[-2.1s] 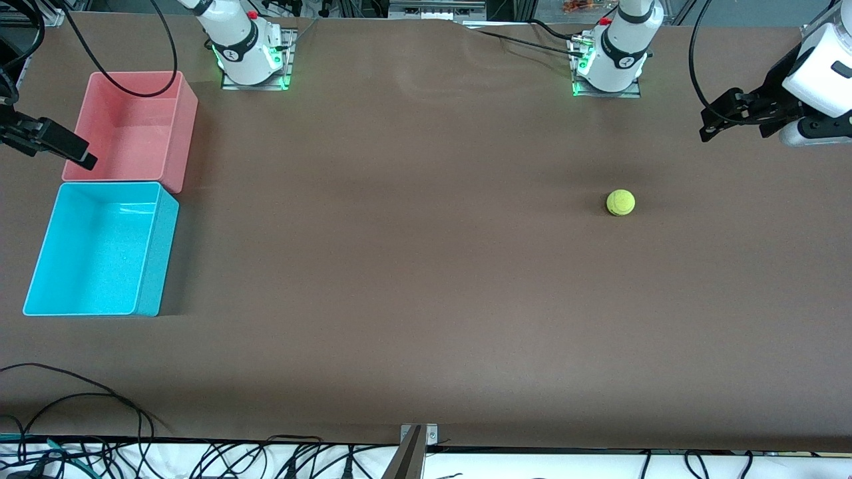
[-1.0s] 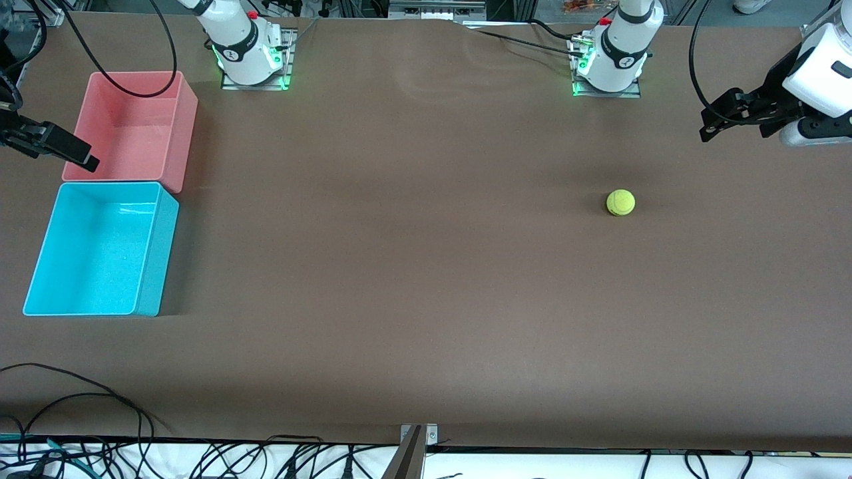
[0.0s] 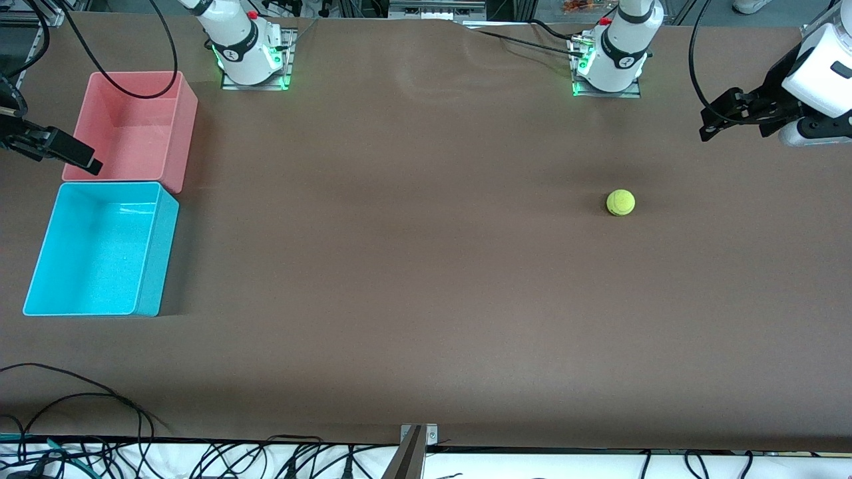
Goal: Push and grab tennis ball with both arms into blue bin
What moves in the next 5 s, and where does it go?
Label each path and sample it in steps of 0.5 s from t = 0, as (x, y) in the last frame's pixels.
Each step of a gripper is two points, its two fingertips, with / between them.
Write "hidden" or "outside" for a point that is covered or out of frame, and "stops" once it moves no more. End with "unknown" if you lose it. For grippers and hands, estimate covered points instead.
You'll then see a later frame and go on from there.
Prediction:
robot's left gripper: (705, 135)/(760, 131) (705, 135)/(760, 131) (705, 135)/(760, 131) (706, 135)/(761, 131) (706, 135)/(761, 131) (706, 135)/(761, 131) (706, 135)/(761, 131) (705, 140)/(760, 135) (708, 147)/(762, 143) (710, 158)/(764, 153) (710, 179)/(765, 174)

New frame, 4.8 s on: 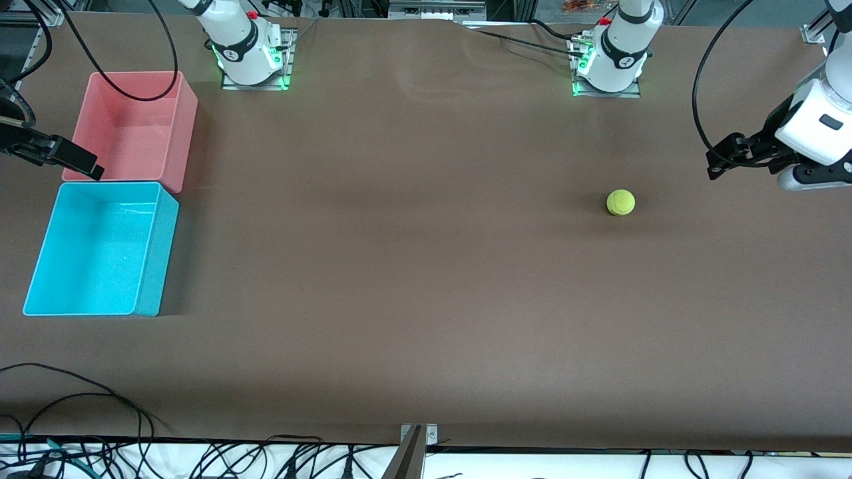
robot's left gripper: (713, 172)/(768, 167) (715, 190)/(769, 186) (711, 194)/(762, 190) (695, 216)/(742, 213) (680, 229)/(724, 227) (661, 234)/(701, 232) (648, 233)/(678, 234) (659, 232)/(661, 232) (664, 224)/(664, 224) (666, 215)/(667, 216) (661, 220)/(661, 221)

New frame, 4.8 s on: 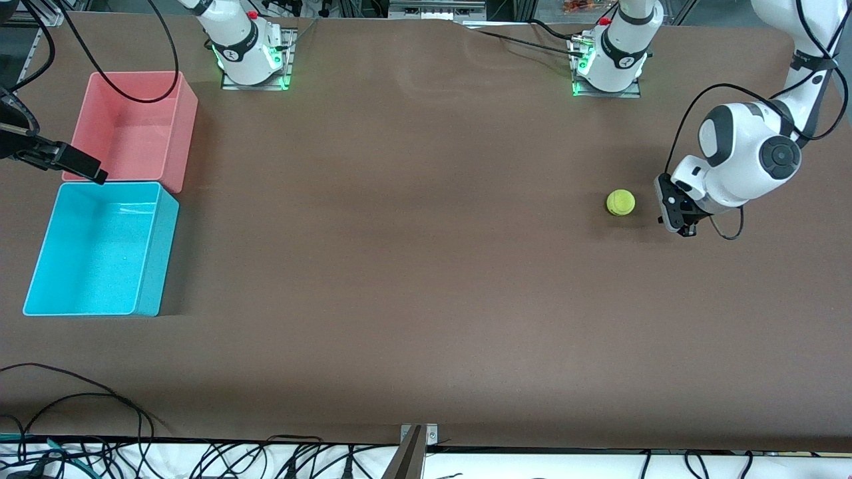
yellow-green tennis ball: (620, 202) (620, 202) (620, 202) (620, 202) (620, 202) (596, 205) (512, 216) (423, 225) (346, 233) (279, 240) (228, 247)
robot's left gripper: (664, 221)/(664, 221) (658, 214)/(658, 214) (654, 206)/(654, 206) (651, 209)/(651, 210) (646, 207)/(646, 207) (621, 206)/(621, 207) (565, 205)/(565, 205) (576, 209)/(576, 210) (603, 207)/(611, 221) (607, 197)/(626, 226) (629, 208)/(654, 237)
robot's right gripper: (50, 166)/(102, 178) (52, 166)/(103, 179) (53, 167)/(104, 180) (55, 168)/(106, 181) (57, 170)/(107, 182) (57, 170)/(108, 182) (58, 171)/(109, 183) (73, 178)/(122, 188) (117, 205)/(160, 213) (144, 216)/(187, 222) (161, 222)/(203, 227)

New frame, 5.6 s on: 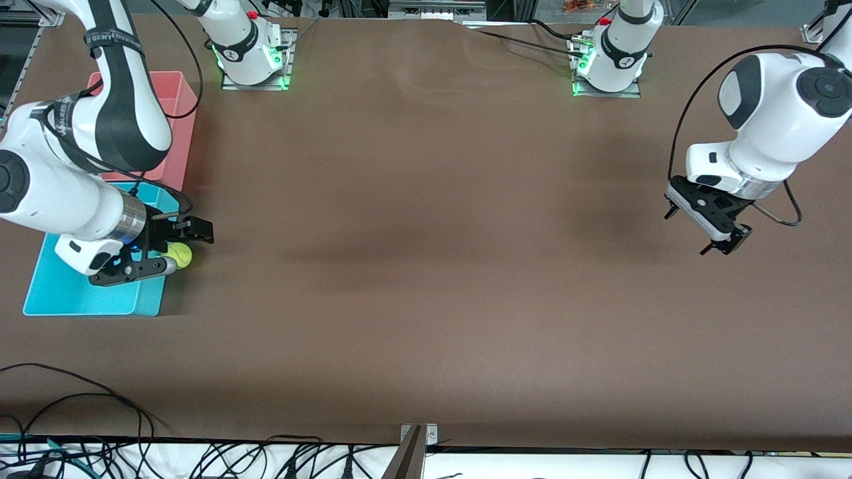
yellow-green tennis ball: (177, 255) (184, 265) (189, 268) (189, 269) (189, 269) (189, 269) (189, 269) (187, 270) (179, 268) (148, 254) (109, 237)
robot's left gripper: (671, 218)/(704, 251) (690, 218)/(732, 246) (723, 191)/(774, 211) (745, 168)/(803, 176) (735, 152)/(792, 151) (722, 150)/(779, 150) (734, 152)/(788, 150) stops
robot's right gripper: (168, 248)/(210, 239) (162, 267)/(200, 241) (158, 278)/(192, 251) (169, 294)/(197, 264) (171, 296)/(194, 264) (179, 289)/(199, 257) (181, 289)/(201, 258) (184, 285)/(197, 264) (177, 282)/(191, 260) (144, 268)/(161, 245) (106, 250)/(124, 232)

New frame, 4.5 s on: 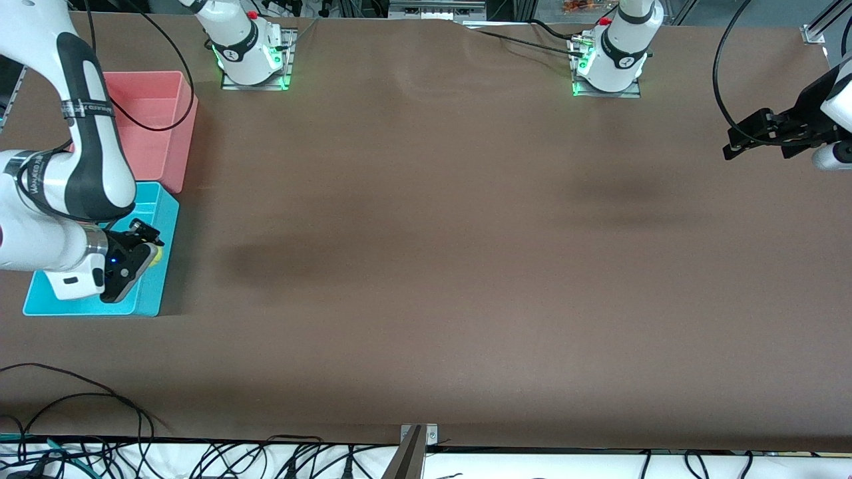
yellow-green tennis ball: (146, 253) (109, 236) (107, 223) (103, 221) (102, 220) (107, 215) stops
robot's right gripper: (143, 267)/(160, 245) (106, 249)/(123, 231) (106, 229)/(122, 214) (100, 231)/(117, 216) (97, 231)/(115, 215) (94, 234)/(118, 212) (84, 243)/(110, 220) (79, 257)/(108, 233) (93, 276)/(127, 253) (81, 277)/(122, 254) (92, 261)/(137, 240)

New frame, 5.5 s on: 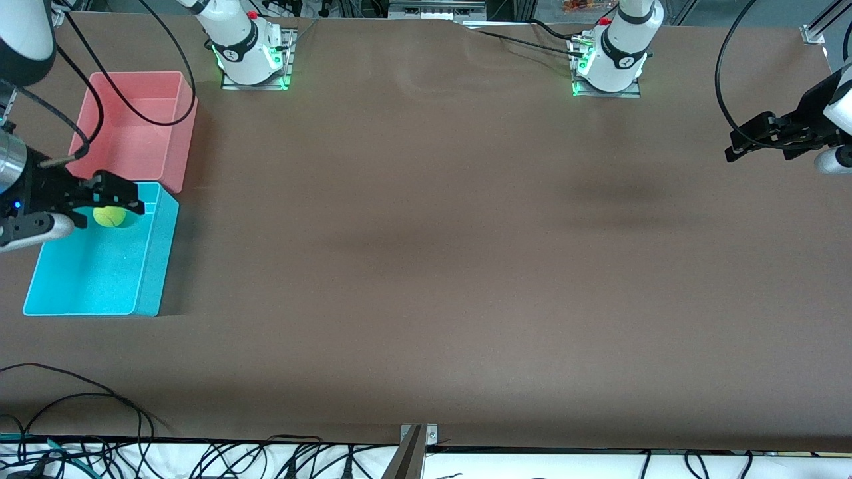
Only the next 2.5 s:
robot's right gripper: (88, 222)/(140, 209) (69, 175)/(121, 171) (24, 145)/(75, 148) (31, 145)/(81, 150) (38, 146)/(86, 151) (43, 147)/(89, 152)

